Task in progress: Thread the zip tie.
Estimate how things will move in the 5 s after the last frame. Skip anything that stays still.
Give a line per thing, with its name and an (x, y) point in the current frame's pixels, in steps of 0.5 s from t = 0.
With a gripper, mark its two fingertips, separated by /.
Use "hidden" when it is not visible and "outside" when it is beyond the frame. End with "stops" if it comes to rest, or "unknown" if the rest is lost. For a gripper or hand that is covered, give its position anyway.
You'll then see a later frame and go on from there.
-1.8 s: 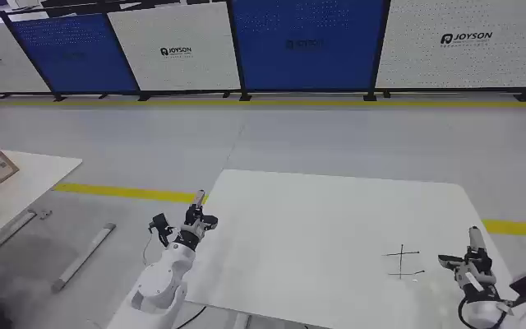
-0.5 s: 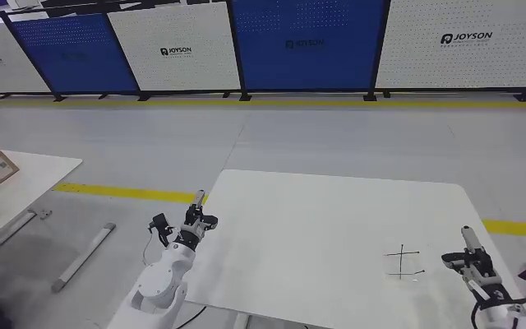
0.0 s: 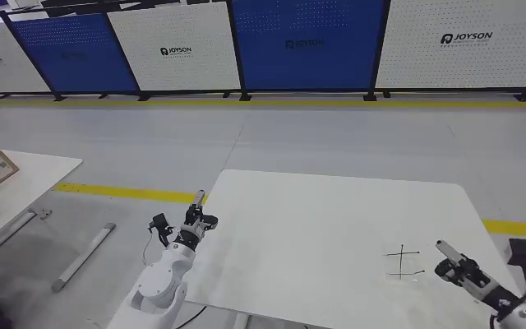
robot's right gripper: (439, 242)/(439, 263) (436, 247)/(440, 266) (423, 262)/(441, 280) (414, 263)/(437, 281) (413, 275)/(442, 285) (413, 275)/(446, 284) (405, 266)/(441, 279) (405, 263)/(441, 278) (402, 257)/(439, 276) (407, 261)/(439, 278) (413, 266)/(425, 274)

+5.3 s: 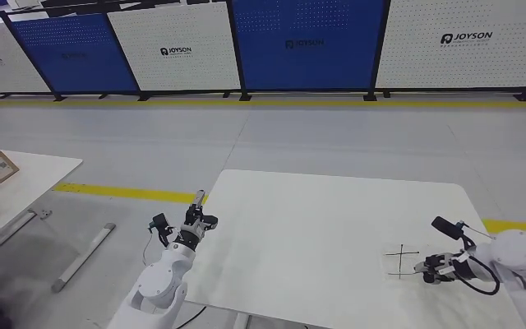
black zip tie: (407, 274) (405, 273) (407, 273) (409, 270) (408, 267) (391, 252) (374, 238) (364, 230) (357, 224) (350, 219) (337, 214)
robot's right gripper: (413, 268)/(423, 273) (416, 270)/(421, 272) (422, 271)/(422, 271) (426, 269)/(426, 270) (425, 267)/(425, 267) (403, 249)/(403, 249) (395, 246)/(395, 246) (380, 228)/(380, 228) (378, 219)/(378, 219) (365, 217)/(365, 216) (357, 210)/(358, 209)

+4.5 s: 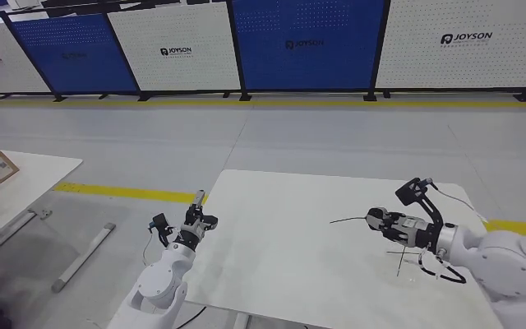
black zip tie: (350, 219) (337, 214) (329, 210) (325, 213) (322, 218) (321, 219) (319, 219) (316, 221) (311, 224) (305, 227) (304, 221)
robot's left gripper: (211, 215)/(201, 187) (211, 215)/(201, 187) (211, 215)/(201, 187) (211, 215)/(201, 187) (211, 215)/(201, 187) (230, 233)/(229, 199) (243, 247)/(241, 211) (265, 253)/(258, 212) (267, 252)/(259, 211) stops
robot's right gripper: (365, 217)/(365, 216) (357, 210)/(358, 209) (341, 205)/(341, 205) (336, 211)/(336, 211) (333, 214)/(333, 213) (333, 214)/(333, 213) (333, 214)/(333, 214) (321, 219)/(321, 218) (321, 218)/(321, 218) (313, 223)/(313, 222) (313, 213)/(314, 212)

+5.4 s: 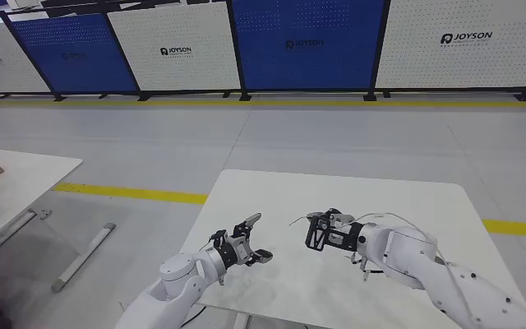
black zip tie: (302, 218) (300, 220) (300, 221) (299, 222) (297, 224) (296, 225) (296, 225) (296, 225) (296, 225) (295, 225) (292, 225)
robot's left gripper: (270, 252)/(258, 209) (270, 252)/(258, 209) (277, 255)/(264, 211) (289, 255)/(274, 208) (295, 253)/(280, 207) (298, 246)/(279, 201) (298, 243)/(280, 199) (297, 238)/(283, 205) (297, 233)/(288, 210) (295, 224)/(292, 217) (294, 222)/(294, 221)
robot's right gripper: (309, 215)/(309, 215) (306, 218)/(306, 218) (306, 219)/(306, 218) (306, 219)/(306, 218) (301, 223)/(301, 222) stops

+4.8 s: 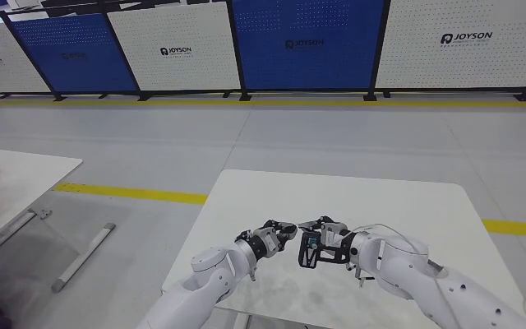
black zip tie: (294, 225) (288, 225) (284, 225) (284, 230) (288, 238) (285, 235) (282, 230) (283, 231) (286, 234) (291, 235) (295, 235)
robot's left gripper: (294, 221)/(293, 220) (290, 219)/(289, 219) (284, 222)/(284, 222) (277, 218)/(277, 217) (288, 231)/(289, 231) (287, 228)/(287, 228) (282, 224)/(282, 224) (282, 224)/(282, 224) (289, 229)/(289, 229) (293, 229)/(293, 229) (294, 228)/(294, 228)
robot's right gripper: (301, 223)/(301, 222) (306, 233)/(313, 208) (320, 256)/(342, 209) (317, 249)/(343, 208) (311, 246)/(334, 217) (308, 247)/(327, 228) (320, 238)/(330, 240) (320, 239)/(329, 242) (321, 241)/(324, 250) (316, 246)/(321, 254) (315, 244)/(319, 254)

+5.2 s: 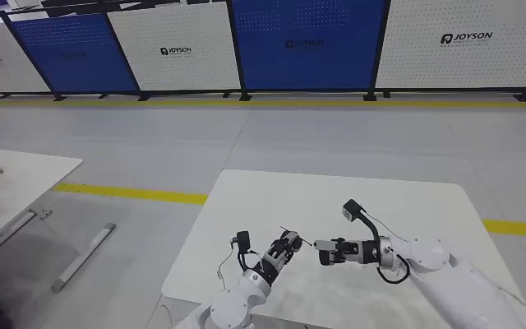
black zip tie: (297, 236) (297, 235) (297, 236) (300, 240) (303, 245) (305, 250) (307, 252) stops
robot's left gripper: (297, 229)/(297, 229) (298, 230)/(298, 229) (296, 229)/(296, 228) (295, 237)/(297, 222) (292, 243)/(297, 221) (288, 250)/(292, 225) (292, 251)/(293, 223) (294, 257)/(295, 226) (300, 260)/(298, 227) (304, 257)/(299, 225) (303, 257)/(299, 229)
robot's right gripper: (315, 243)/(318, 254) (309, 241)/(312, 251) (307, 247)/(307, 247) (313, 251)/(313, 251) (313, 253)/(313, 253) (318, 260)/(318, 261) stops

